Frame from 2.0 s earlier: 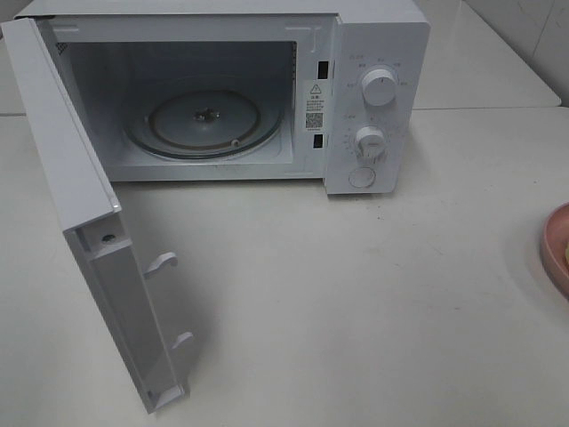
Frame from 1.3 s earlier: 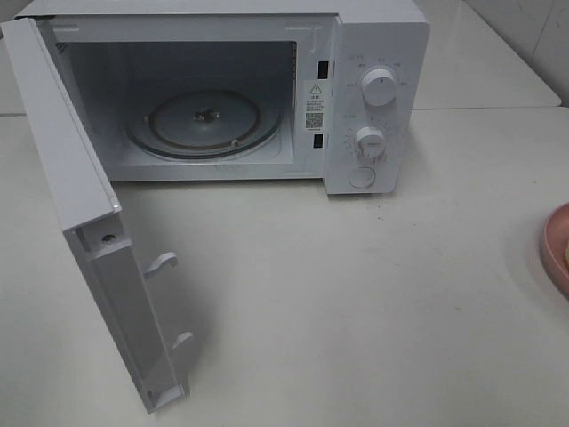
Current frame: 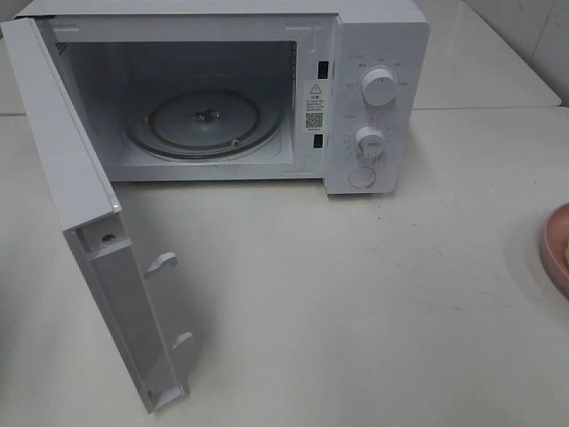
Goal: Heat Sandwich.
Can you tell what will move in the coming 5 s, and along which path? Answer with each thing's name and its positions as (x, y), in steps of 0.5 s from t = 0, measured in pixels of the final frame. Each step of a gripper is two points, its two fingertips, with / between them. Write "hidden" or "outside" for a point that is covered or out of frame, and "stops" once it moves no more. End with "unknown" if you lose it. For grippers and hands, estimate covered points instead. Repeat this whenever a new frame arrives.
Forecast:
white microwave door: (91, 212) (91, 212) (91, 212) (101, 206) (146, 175) (169, 144) (176, 123) (177, 114) (178, 108) stops
black robot gripper: outside outside outside (60, 179)/(74, 245) (130, 159)/(146, 218) (192, 126)/(222, 176) (236, 105)/(272, 146) (269, 98)/(308, 135) (300, 94)/(341, 128) (308, 96)/(349, 128) (304, 98)/(347, 131)

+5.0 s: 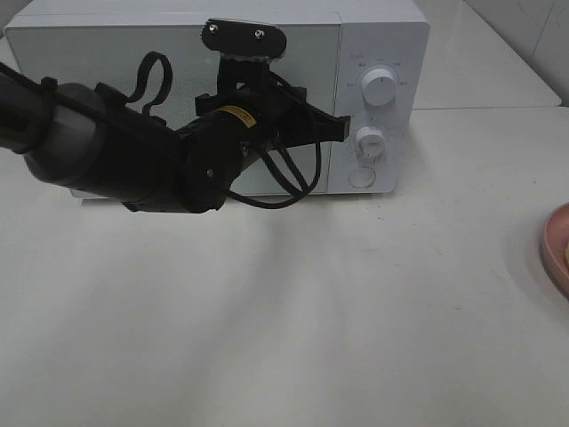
black robot gripper: (305, 95)/(348, 128) (294, 134)/(341, 169) (217, 172)/(279, 198) (117, 211)/(197, 223) (33, 236)/(101, 238) (0, 236)/(20, 235) outside outside outside outside outside

